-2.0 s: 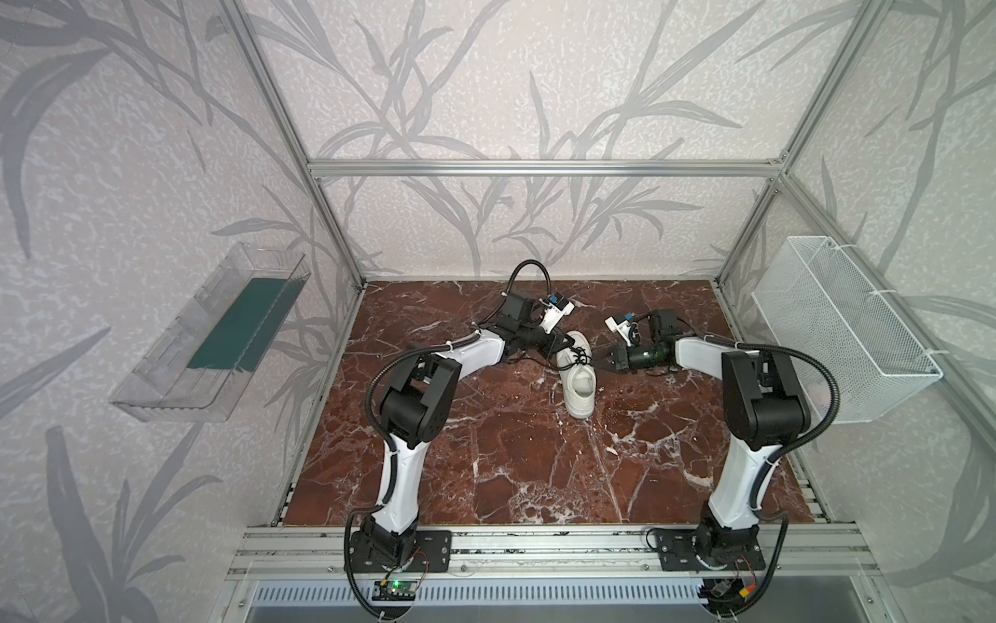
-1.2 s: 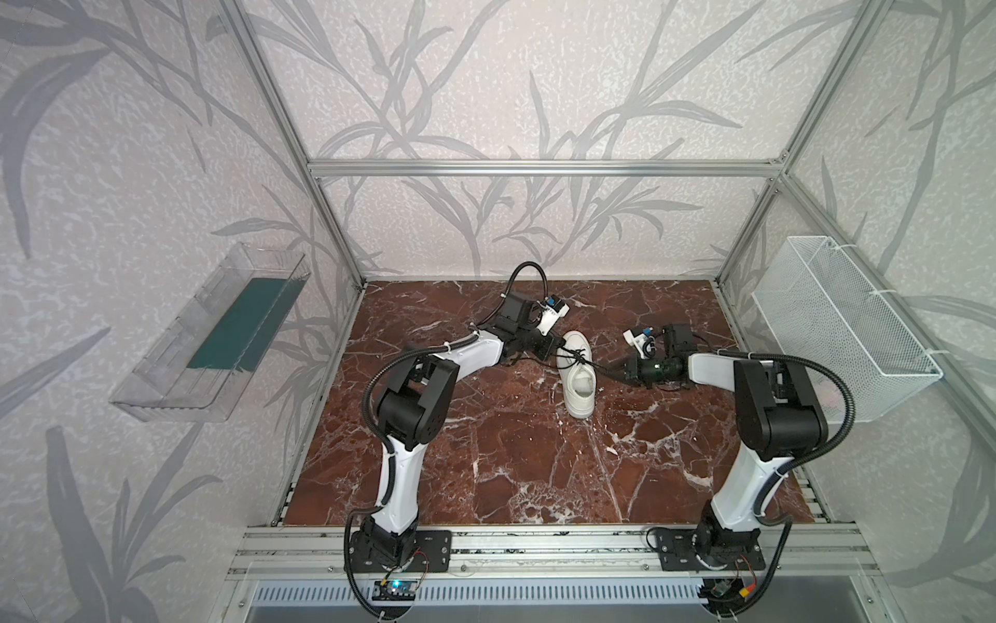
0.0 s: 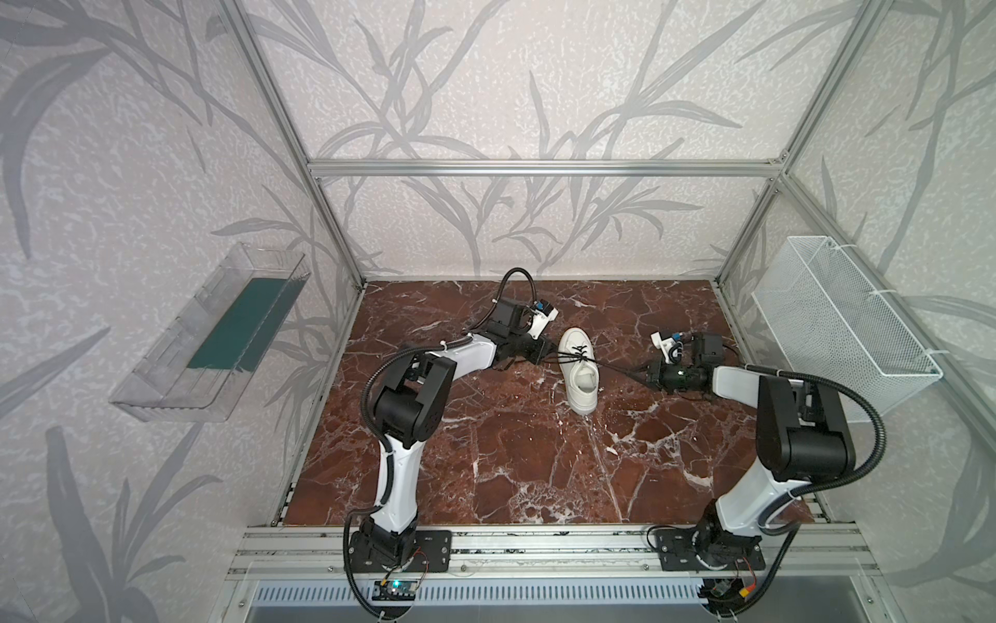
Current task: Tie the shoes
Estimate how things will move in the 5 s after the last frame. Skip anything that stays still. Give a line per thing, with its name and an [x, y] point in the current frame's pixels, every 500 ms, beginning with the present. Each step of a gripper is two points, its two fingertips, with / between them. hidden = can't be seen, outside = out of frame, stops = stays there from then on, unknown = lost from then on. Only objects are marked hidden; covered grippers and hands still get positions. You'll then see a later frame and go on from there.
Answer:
white shoe: [579, 369] [569, 367] [549, 361] [549, 361] [548, 362] [541, 370] stops
black shoelace: [582, 358] [567, 354] [549, 347] [548, 347] [545, 348] [539, 355] stops
left gripper: [554, 350]/[556, 347] [545, 347]/[547, 344] [538, 343]/[540, 340] [539, 338]/[541, 333] [542, 335]/[543, 330] [541, 337]/[543, 333] [540, 343]/[542, 338] [540, 343]/[542, 338] [539, 342]/[541, 337] [534, 340]/[536, 335] [524, 340]/[526, 335]
right gripper: [630, 372]/[630, 375] [634, 372]/[634, 377] [613, 361]/[613, 368] [577, 343]/[577, 350] [558, 341]/[560, 347] [555, 359]/[556, 365] [549, 369]/[551, 374] [550, 365]/[552, 369] [554, 367]/[555, 370] stops

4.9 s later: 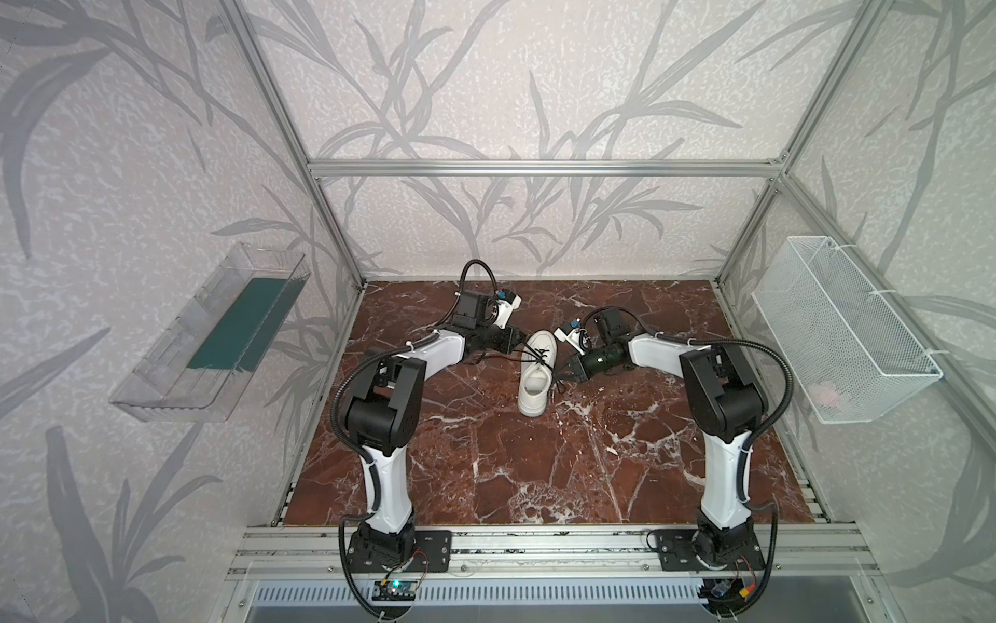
left gripper: [524, 340]/[526, 335] [523, 341]/[525, 336] [521, 346]/[522, 341] [496, 354]/[500, 349] [487, 361]/[492, 357] [486, 362]/[491, 358] [487, 360]/[492, 355] [489, 360]/[494, 355] [492, 356]/[496, 351] [496, 343]/[500, 338] [504, 332]/[509, 327]
right gripper: [554, 374]/[556, 377] [555, 374]/[557, 377] [559, 376]/[561, 379] [568, 366]/[573, 372] [565, 354]/[570, 361] [557, 352]/[562, 358] [548, 348]/[553, 354] [535, 339]/[540, 345] [527, 339]/[532, 345] stops

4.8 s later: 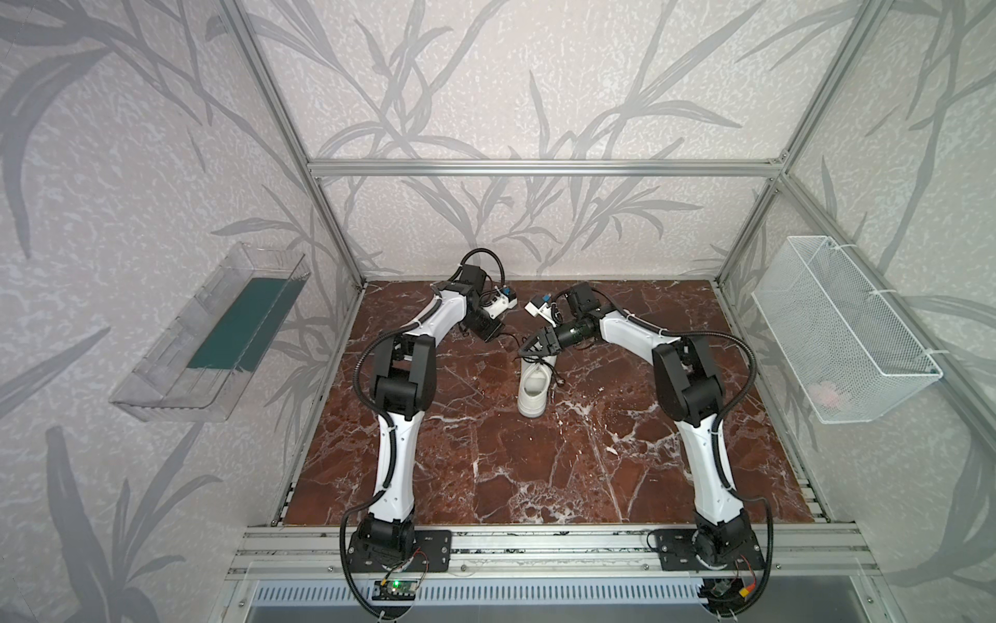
left gripper: [498, 335]/[503, 330] [514, 329]/[518, 323] [526, 323]/[531, 317] [526, 324]/[531, 317] [517, 329]/[522, 323] [518, 348]/[522, 341] [525, 352]/[528, 348] [527, 349]/[530, 346] [527, 353]/[529, 350] [518, 352]/[521, 349] [513, 347]/[516, 344]
right gripper: [518, 350]/[523, 357] [538, 337]/[541, 344] [551, 329]/[552, 335] [542, 328]/[543, 333] [540, 333]/[542, 337] [540, 337]/[542, 340] [542, 340]/[544, 343] [545, 340]/[546, 343] [556, 340]/[558, 344] [577, 343]/[579, 346] [586, 347]/[588, 352]

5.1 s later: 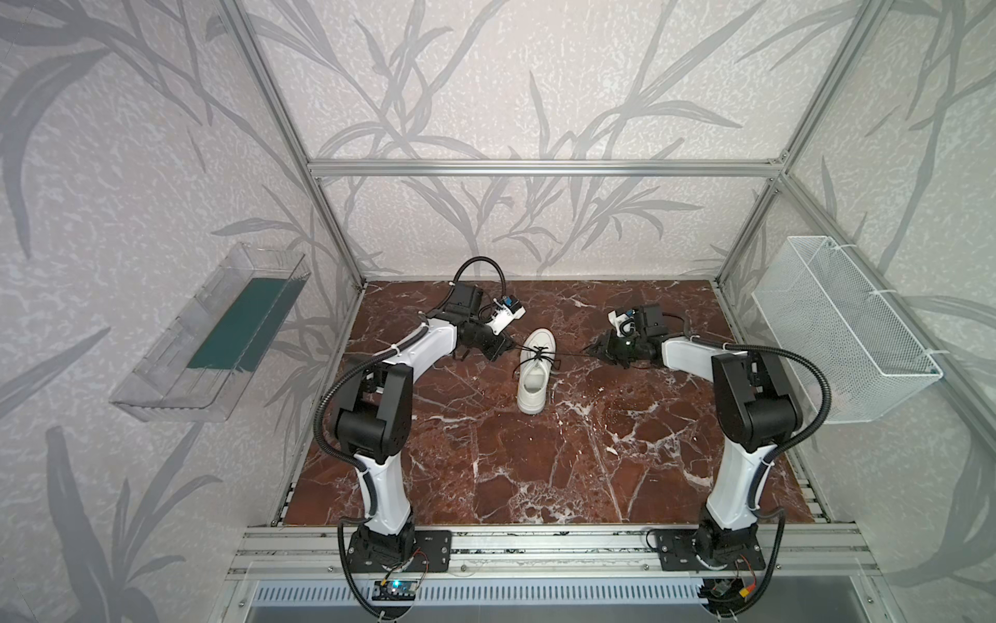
right gripper: [587, 349]/[588, 354] [578, 348]/[580, 354] [569, 347]/[572, 355] [556, 361]/[560, 368] [553, 352]/[558, 358] [557, 353]/[562, 359] [564, 359]/[567, 364] [557, 344]/[561, 349] [553, 350]/[556, 356] [550, 353]/[553, 359] [551, 358]/[554, 364]

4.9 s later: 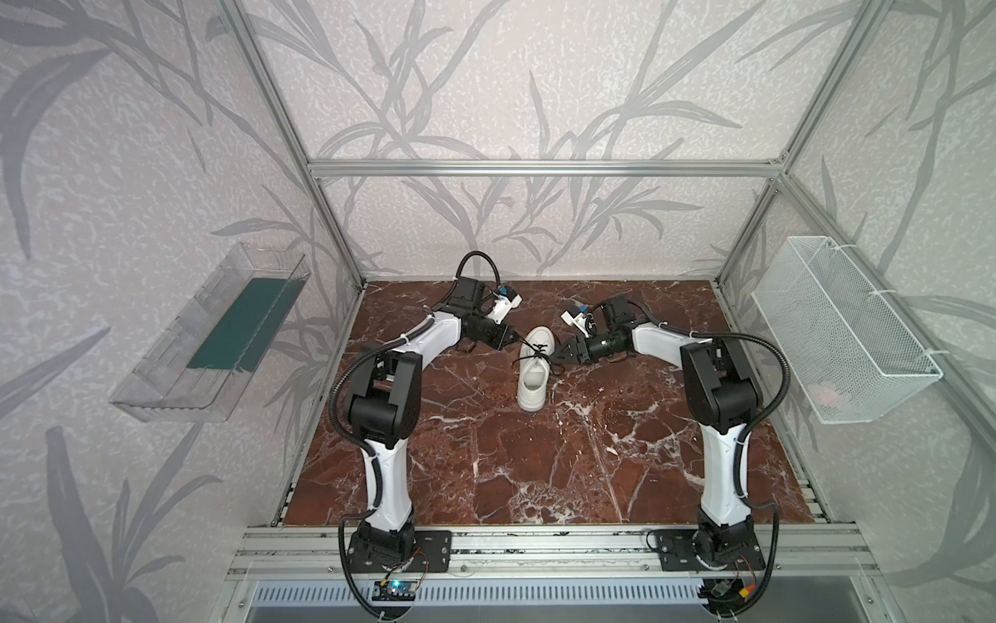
left gripper: [515, 341]/[518, 338] [515, 341]/[518, 338] [515, 341]/[518, 338] [515, 341]/[518, 338] [515, 341]/[518, 338] [515, 341]/[518, 338] [511, 344]/[514, 341] [506, 347]/[509, 344] [500, 350]/[504, 347] stops

